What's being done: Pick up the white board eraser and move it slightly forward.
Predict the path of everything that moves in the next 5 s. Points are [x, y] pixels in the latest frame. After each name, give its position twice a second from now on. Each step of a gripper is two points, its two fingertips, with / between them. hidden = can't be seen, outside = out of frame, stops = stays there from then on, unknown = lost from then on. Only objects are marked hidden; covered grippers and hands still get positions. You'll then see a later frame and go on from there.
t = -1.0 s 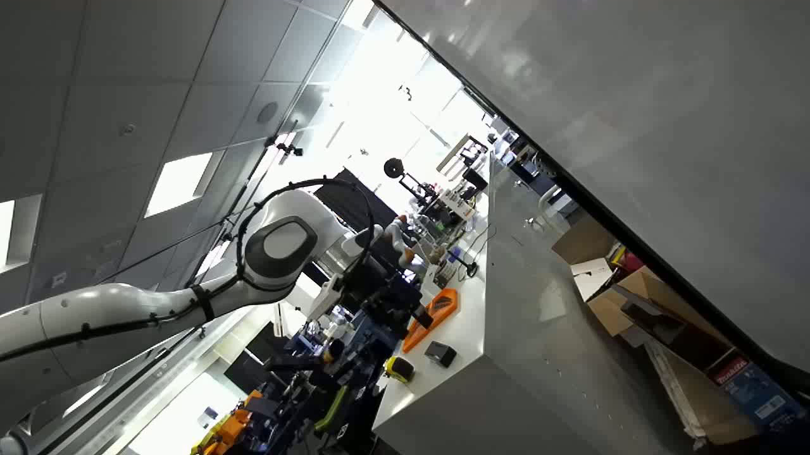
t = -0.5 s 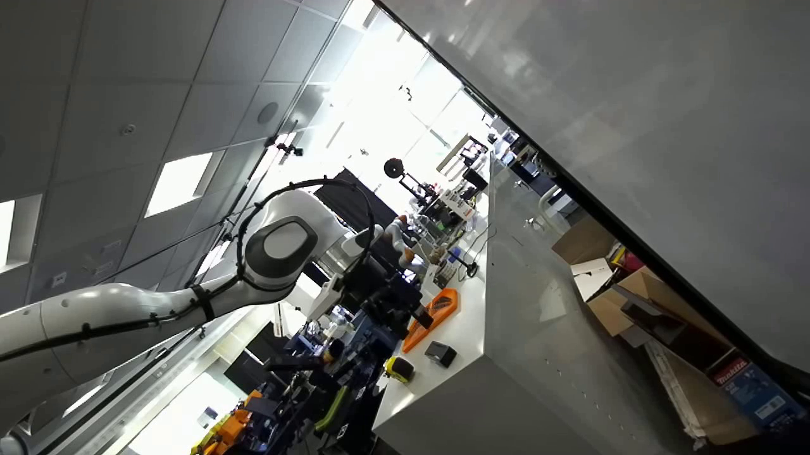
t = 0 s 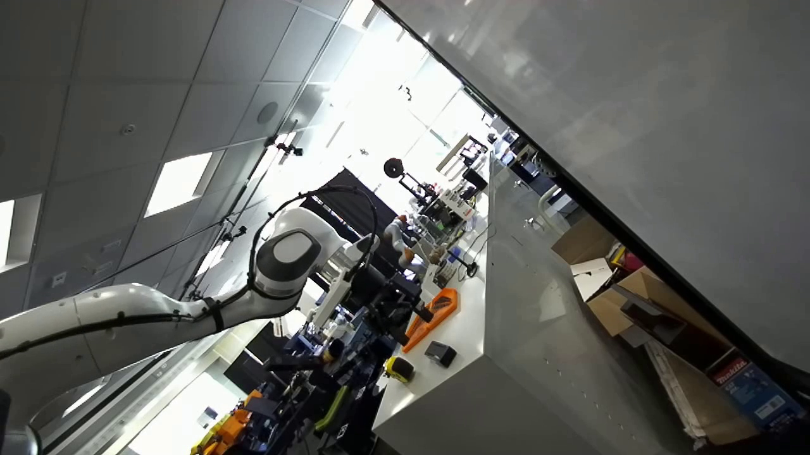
black whiteboard eraser: [440, 354] [440, 354] [440, 354] [440, 354] [440, 354] [440, 354] [440, 354] [440, 354] [435, 333] [436, 302] [454, 299]
gripper: [432, 318]/[409, 340] [428, 310]/[407, 338] [424, 304]/[403, 334] [427, 305]/[411, 336] [430, 322]/[417, 350] [436, 328]/[422, 355] [442, 334]/[427, 361] [443, 344]/[434, 360] [437, 323]/[428, 338] [445, 292]/[435, 305] [460, 287]/[449, 296]

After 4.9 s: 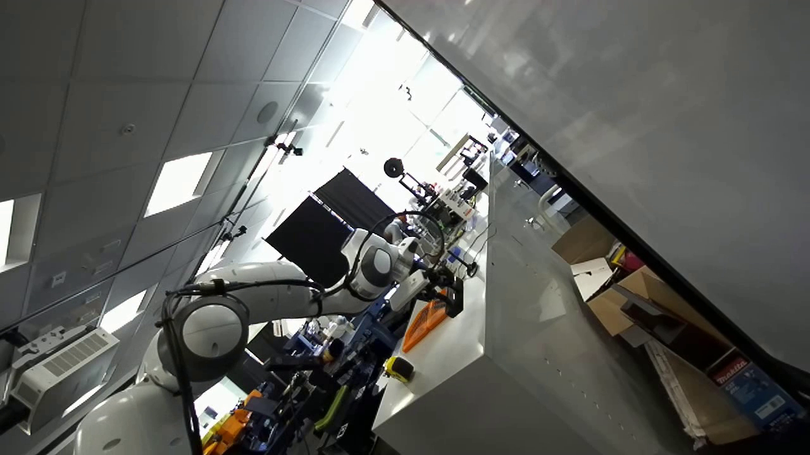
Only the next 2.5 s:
gripper: [460, 288]/[449, 298] [462, 286]/[451, 292] [462, 291]/[447, 298] [446, 292]/[428, 302] [423, 305]/[405, 318] [410, 312]/[392, 327]

